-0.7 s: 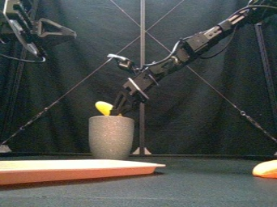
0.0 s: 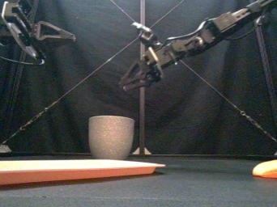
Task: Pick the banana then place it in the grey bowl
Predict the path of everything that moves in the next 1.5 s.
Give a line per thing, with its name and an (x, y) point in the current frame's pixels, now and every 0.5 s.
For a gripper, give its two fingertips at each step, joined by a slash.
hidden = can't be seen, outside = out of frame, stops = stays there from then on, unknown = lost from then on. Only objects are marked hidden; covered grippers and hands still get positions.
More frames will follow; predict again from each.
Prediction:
right gripper: (120, 84)/(125, 89) (164, 48)/(164, 59) (174, 44)/(174, 54) (174, 42)/(174, 53)

